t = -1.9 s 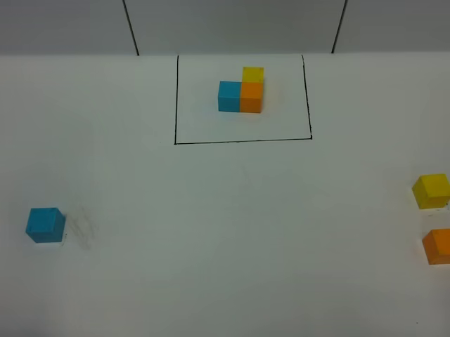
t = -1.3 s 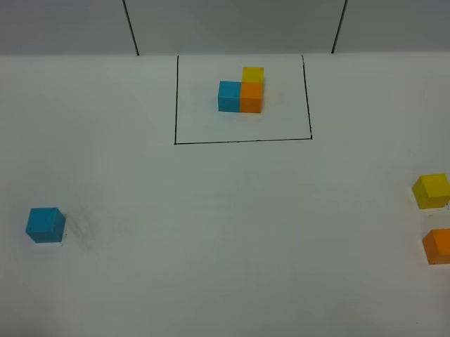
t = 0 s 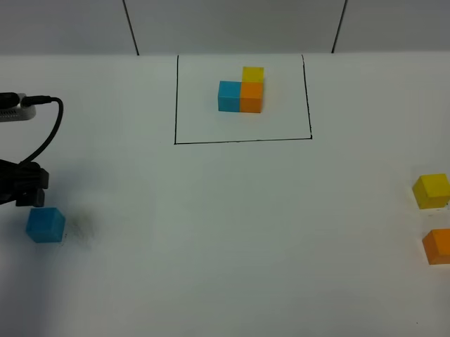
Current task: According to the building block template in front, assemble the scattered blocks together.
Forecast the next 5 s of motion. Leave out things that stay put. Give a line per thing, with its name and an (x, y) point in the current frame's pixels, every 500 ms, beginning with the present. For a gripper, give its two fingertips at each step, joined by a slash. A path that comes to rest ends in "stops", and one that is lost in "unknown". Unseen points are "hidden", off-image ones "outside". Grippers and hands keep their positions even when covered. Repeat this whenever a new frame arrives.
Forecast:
blue cube: (46, 225) (46, 225) (46, 225) (54, 193) (105, 161) hidden hidden (238, 229) stops
left gripper: (37, 205)/(0, 209) (57, 214)/(0, 220) (70, 230)/(14, 234) (70, 196)/(35, 194) (134, 179)/(127, 163) (215, 211)/(213, 189) (236, 232)/(235, 208) (237, 240)/(238, 217) (232, 224)/(237, 192) (124, 158)/(136, 127) outside

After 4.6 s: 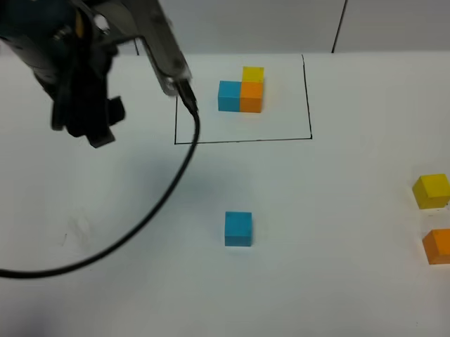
right gripper: outside outside outside outside outside outside outside outside outside (437, 237)/(449, 237) (424, 244)/(449, 243)

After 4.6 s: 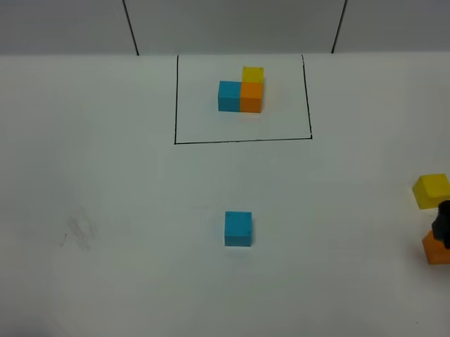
orange cube: (441, 246) (441, 246) (441, 246) (421, 245) (369, 238) (316, 215) (285, 215) (272, 220) (268, 226) (266, 228) (266, 230)
right gripper: (437, 237)/(449, 237) (422, 245)/(449, 243) (413, 251)/(449, 248) (409, 252)/(431, 242) (362, 249)/(377, 227) (313, 229)/(319, 205) (283, 229)/(286, 204) (270, 234)/(273, 210) (265, 240)/(268, 216) (263, 242)/(266, 217) (263, 244)/(266, 219)

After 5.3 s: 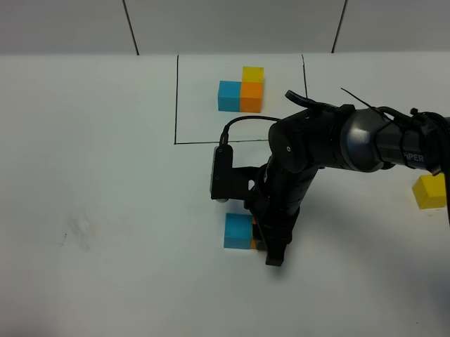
yellow cube: (432, 191) (432, 191) (432, 191) (432, 191) (431, 191) (418, 187) (383, 177) (348, 167) (315, 176) (282, 184) (266, 194)
right gripper: (262, 247)/(266, 220) (273, 226)/(281, 197) (348, 175)/(386, 158) (394, 166)/(445, 157) (403, 184)/(448, 176) (396, 192)/(437, 185) (364, 180)/(401, 176) (332, 169)/(366, 167) (299, 177)/(332, 177) (266, 187)/(298, 187) (251, 197)/(282, 198)

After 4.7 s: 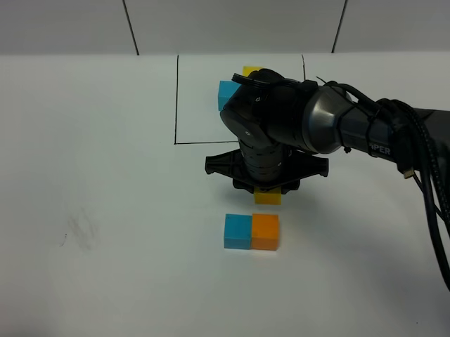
yellow cube: (267, 188) (265, 198) (264, 209) (262, 209) (262, 209) (265, 208) stops
right gripper: (252, 191)/(283, 192) (250, 202)/(281, 203) (248, 213)/(279, 215) (247, 213)/(278, 214) (247, 213)/(278, 214) (248, 212)/(283, 215) (244, 212)/(297, 214) (231, 172)/(303, 170) outside outside outside

